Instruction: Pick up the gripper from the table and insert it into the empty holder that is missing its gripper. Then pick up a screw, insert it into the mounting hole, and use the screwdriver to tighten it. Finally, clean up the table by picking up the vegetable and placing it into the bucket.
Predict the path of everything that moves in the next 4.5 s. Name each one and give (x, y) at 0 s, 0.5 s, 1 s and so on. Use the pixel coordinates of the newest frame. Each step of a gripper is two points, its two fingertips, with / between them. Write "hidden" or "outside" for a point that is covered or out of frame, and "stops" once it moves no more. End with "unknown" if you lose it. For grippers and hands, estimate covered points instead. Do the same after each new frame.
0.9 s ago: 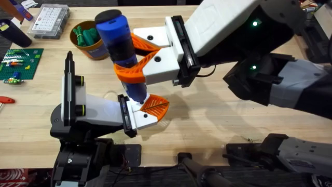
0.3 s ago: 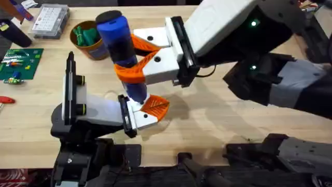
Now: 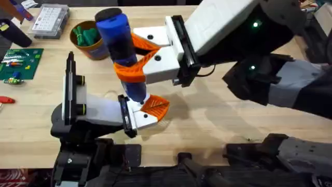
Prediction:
blue and black electric screwdriver: (122, 56) (117, 47) (118, 57) (118, 60) stops
right gripper: (115, 67)/(117, 44) (108, 61)/(111, 36) (111, 73)/(112, 48) (112, 76)/(113, 51) (112, 76)/(113, 52) (111, 74)/(112, 51) stops

